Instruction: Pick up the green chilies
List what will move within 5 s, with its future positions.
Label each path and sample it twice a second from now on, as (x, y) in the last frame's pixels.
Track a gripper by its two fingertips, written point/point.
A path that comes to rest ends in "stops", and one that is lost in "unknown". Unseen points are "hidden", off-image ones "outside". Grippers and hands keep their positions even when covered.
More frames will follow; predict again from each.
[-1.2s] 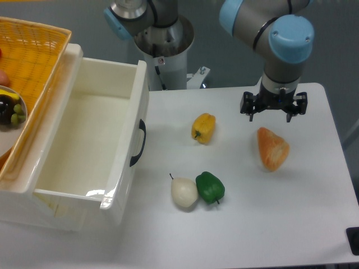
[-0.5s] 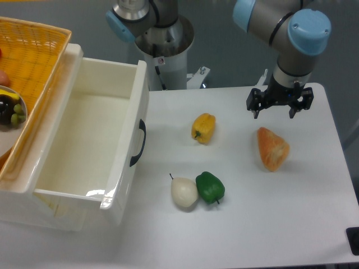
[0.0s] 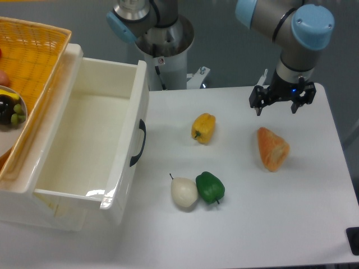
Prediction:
gripper: (287, 114)/(254, 115) (289, 110)/(258, 116) (291, 117)/(261, 125) (275, 134)/(247, 145) (265, 139)/(238, 153) (249, 143)/(223, 156) (236, 156)/(213, 171) (231, 170)/(206, 183) (224, 175)/(198, 188) (223, 180)/(197, 192) (222, 181)/(197, 193)

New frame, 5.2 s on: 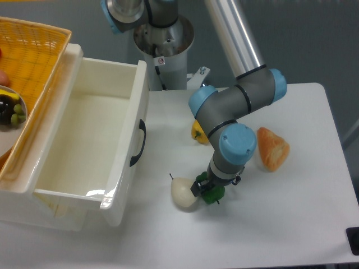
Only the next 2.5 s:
green bell pepper: (210, 188) (210, 188) (211, 187) (214, 183) (221, 176) (228, 169)
gripper: (221, 181)/(196, 193) (220, 182)/(195, 194) (217, 184)/(198, 193) (214, 186)/(202, 192) (221, 183)/(209, 187) (229, 167)/(216, 168)

